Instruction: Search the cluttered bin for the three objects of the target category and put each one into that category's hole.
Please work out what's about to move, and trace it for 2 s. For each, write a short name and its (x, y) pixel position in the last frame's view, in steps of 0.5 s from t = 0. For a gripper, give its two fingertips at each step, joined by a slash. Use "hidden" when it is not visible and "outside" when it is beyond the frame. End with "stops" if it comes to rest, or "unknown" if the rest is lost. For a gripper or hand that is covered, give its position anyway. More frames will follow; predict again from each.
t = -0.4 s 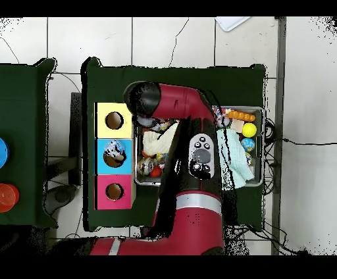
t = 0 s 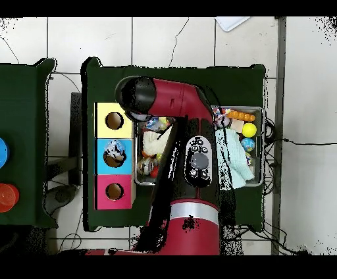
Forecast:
gripper: (143, 102)/(154, 106) (157, 100)/(167, 104) (157, 110)/(167, 113) (163, 114)/(172, 118) (155, 119)/(165, 123)

